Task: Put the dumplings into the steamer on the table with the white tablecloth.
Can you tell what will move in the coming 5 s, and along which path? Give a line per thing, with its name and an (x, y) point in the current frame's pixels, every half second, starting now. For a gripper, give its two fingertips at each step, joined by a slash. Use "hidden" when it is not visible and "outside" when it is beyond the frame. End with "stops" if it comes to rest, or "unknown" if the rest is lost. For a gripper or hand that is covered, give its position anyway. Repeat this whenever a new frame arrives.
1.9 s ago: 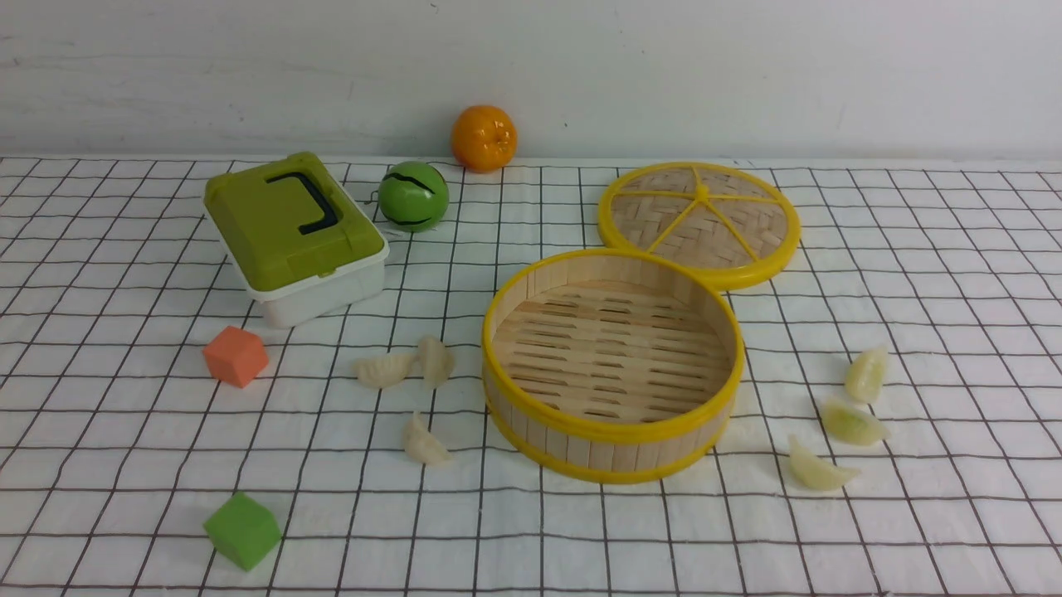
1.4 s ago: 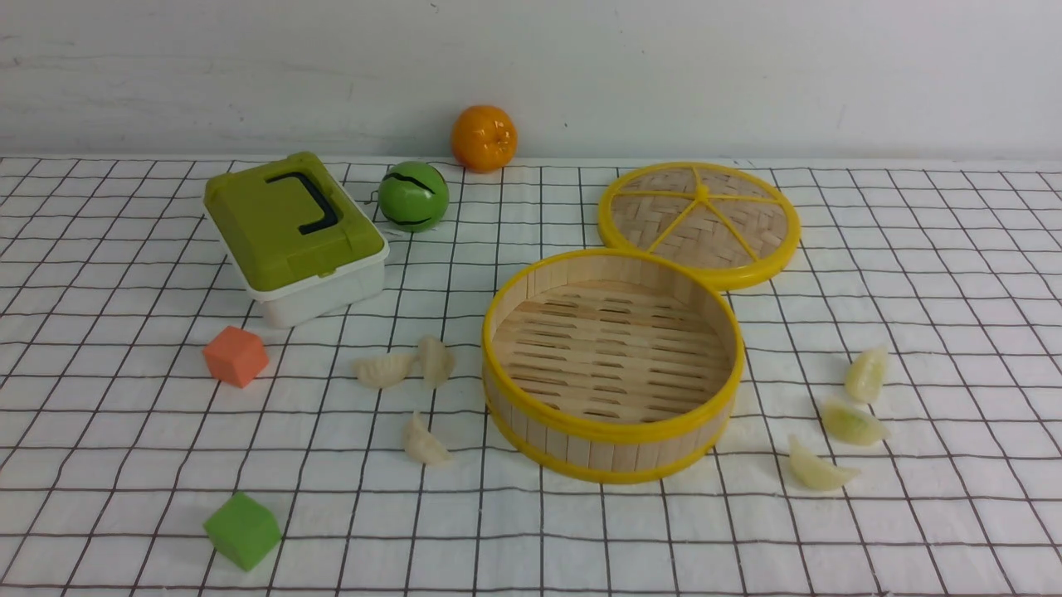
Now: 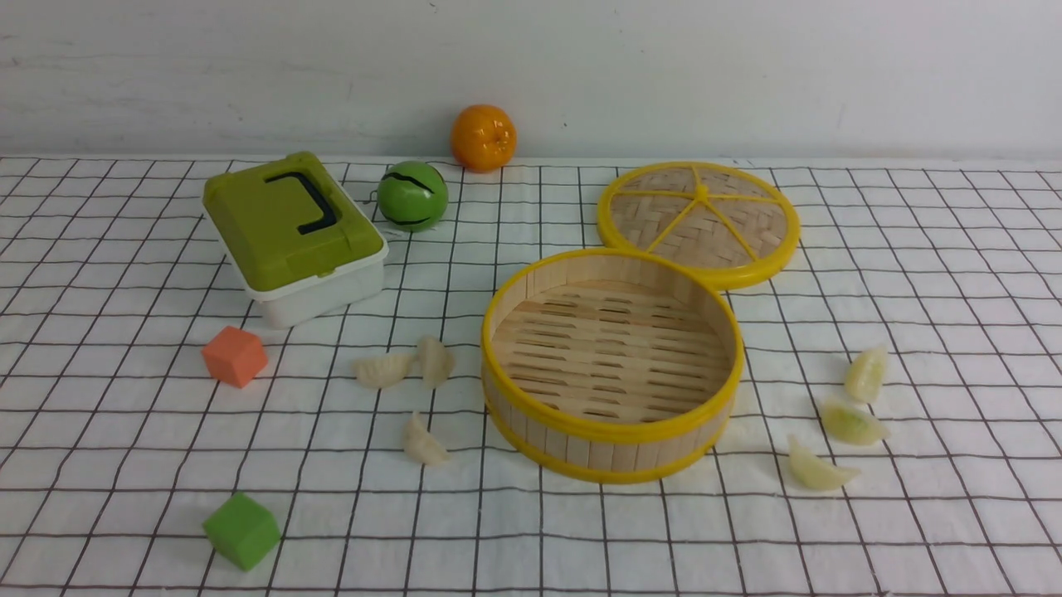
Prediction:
white dumpling: (385, 368) (385, 368) (385, 368) (385, 368) (385, 368) (375, 372) (365, 333) (537, 292) (572, 308) stops
robot's left gripper: outside outside (331, 401)/(331, 401) (338, 297)/(374, 307) (366, 341)/(388, 366) (383, 362)/(393, 371) (352, 330)/(368, 334) (566, 246)/(584, 243) (575, 289)/(592, 288) (560, 293)/(601, 286) (445, 235)/(445, 235)
robot's right gripper: outside outside outside (903, 590)/(903, 590) (902, 570)/(903, 569) (890, 573)/(892, 572) (889, 574)/(893, 571) (882, 561)/(887, 557) (873, 565)/(880, 561) stops

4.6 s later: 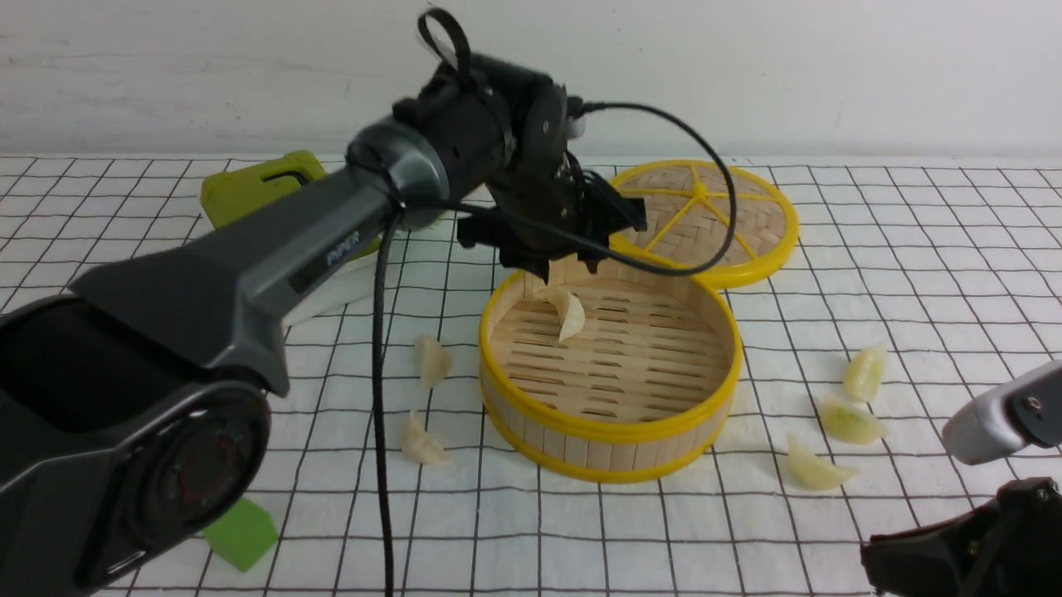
white dumpling: (433, 360) (433, 360) (433, 360) (440, 337) (497, 261) (618, 317) stops
white dumpling: (425, 441) (425, 441) (425, 441) (425, 441) (425, 441) (425, 441) (425, 441) (425, 441) (425, 441) (422, 442) (451, 418)
robot's left gripper: (557, 261)/(602, 256) (427, 242)/(427, 242) (425, 329)/(461, 327) (421, 354)/(447, 354) (522, 235)/(550, 234) (619, 293)/(646, 296) (607, 307)/(641, 307) (550, 213)/(592, 218) (388, 357)/(432, 356) (393, 429)/(431, 416) (394, 425)/(420, 420)

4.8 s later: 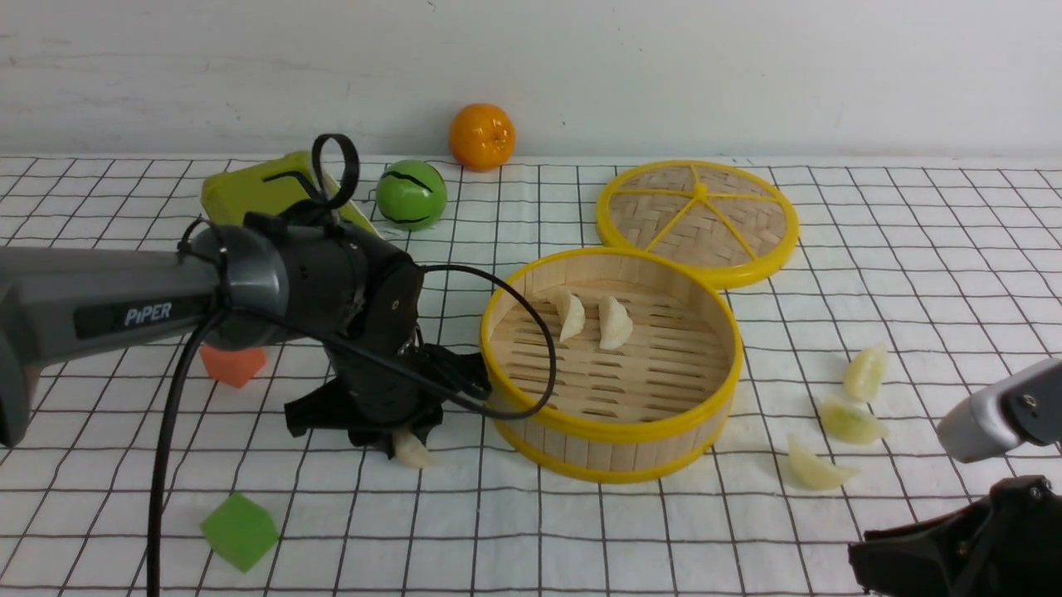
white dumpling: (413, 446) (526, 363) (618, 307) (650, 328) (663, 331) (665, 330) (665, 330) (665, 330) (665, 330) hidden hidden
pale green dumpling: (816, 468) (816, 468) (816, 468) (816, 468) (816, 468) (816, 468) (816, 468) (816, 468) (818, 465) (705, 410) (548, 335)
robot's left gripper: (399, 441)/(424, 433) (465, 277)/(492, 273) (634, 302)/(660, 303) (660, 300)/(684, 304) (649, 311)/(696, 324) outside (37, 32)/(37, 32) outside outside outside (62, 587)/(62, 587)
robot's right gripper: (859, 564)/(874, 555) (859, 564)/(874, 554) (857, 570)/(873, 560) (856, 572)/(872, 561) (856, 572)/(873, 561) (856, 572)/(873, 561) (920, 460)/(973, 458) (815, 410)/(865, 390) (797, 476)/(820, 457) (795, 398)/(820, 391) (531, 332)/(559, 331)

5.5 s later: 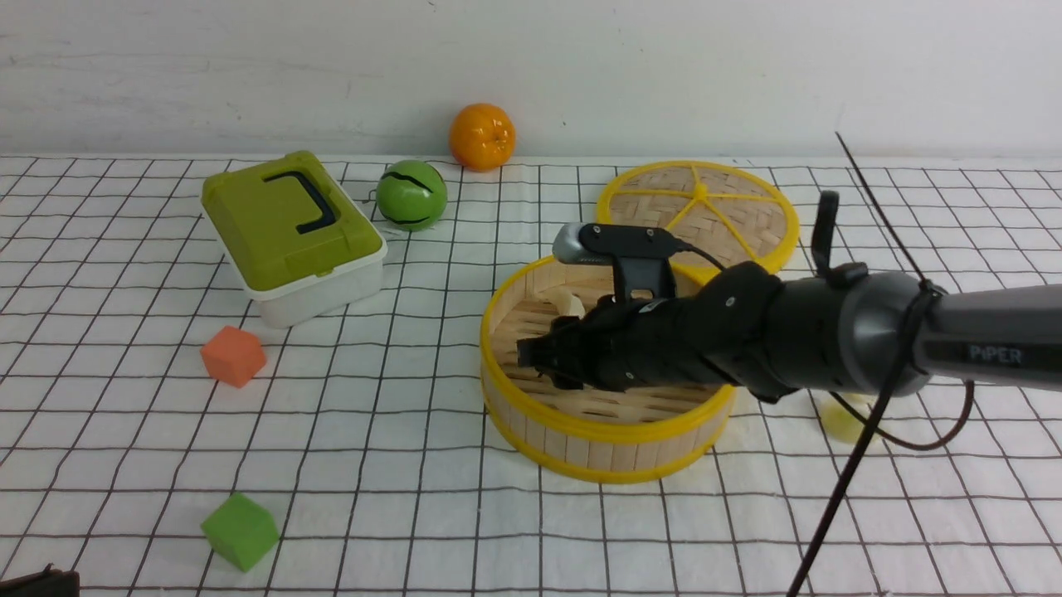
pale green dumpling: hidden (865, 375) (865, 375) (868, 376) (869, 376) hidden hidden hidden hidden (620, 358) (621, 357)
robot's right gripper: (536, 362)/(570, 361) (688, 257)/(739, 262) (855, 338)/(902, 345) (859, 370)/(880, 373) (879, 349)/(885, 349) (849, 375)/(880, 380) (762, 286)/(790, 287) (606, 361)/(633, 356) (598, 363)/(637, 359) (727, 271)/(782, 246) (823, 420)/(864, 396)

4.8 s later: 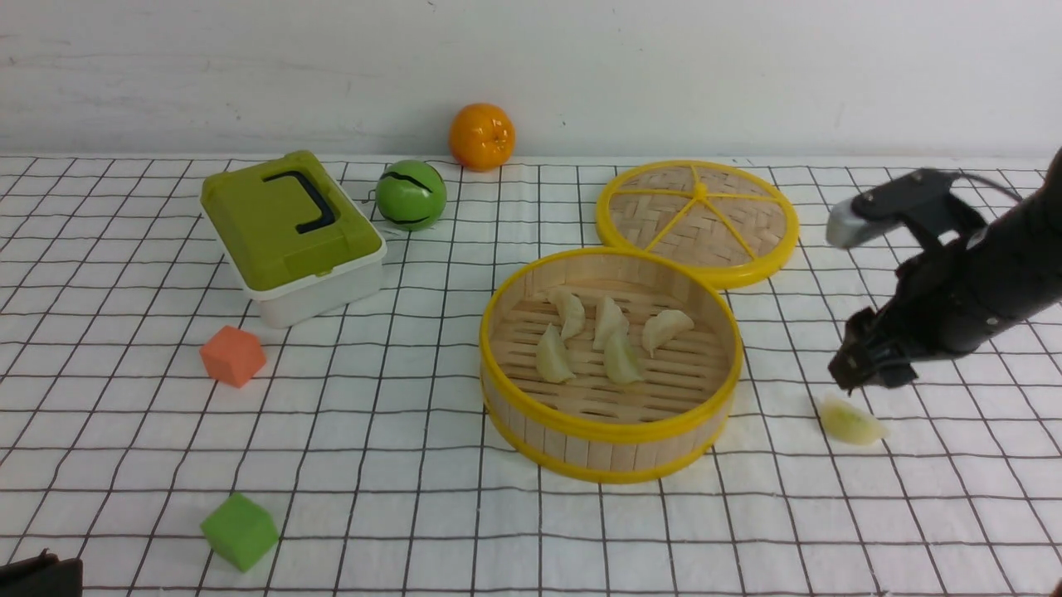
pale green dumpling: (851, 423) (855, 428) (735, 310) (670, 347) hidden (655, 366) stops
robot's right gripper: (838, 374)/(886, 348) (833, 440)/(852, 429) (715, 305)/(735, 307) (651, 343)/(671, 343) (646, 359)/(674, 359) (641, 311)/(686, 313) (853, 191)/(854, 190) outside (1032, 534)/(1035, 533) outside outside

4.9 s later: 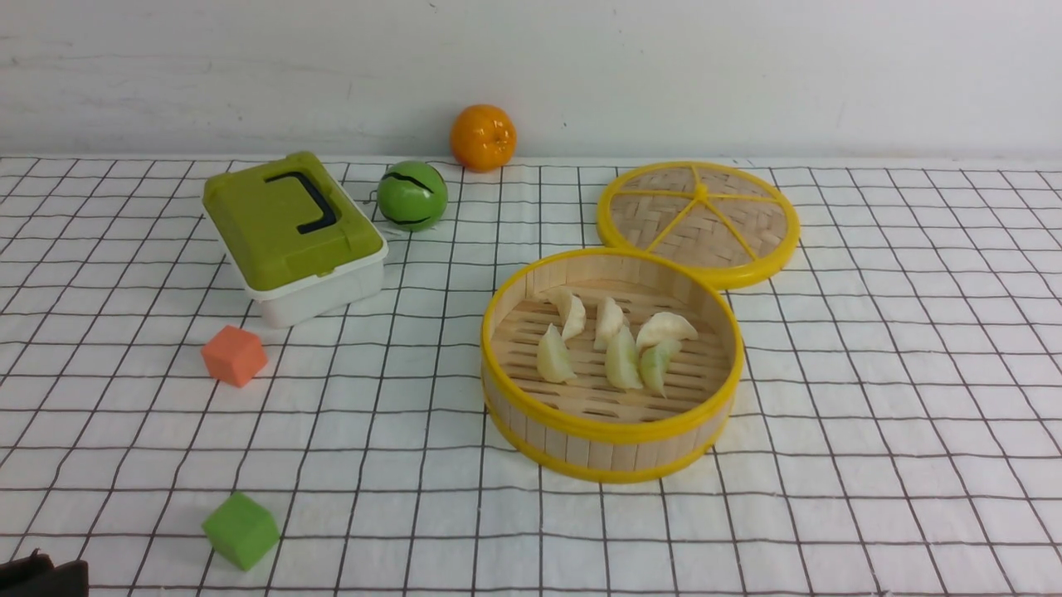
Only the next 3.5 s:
robot's left gripper: (49, 571)/(80, 577) (48, 571)/(80, 578) (35, 568)/(71, 575) outside outside stops

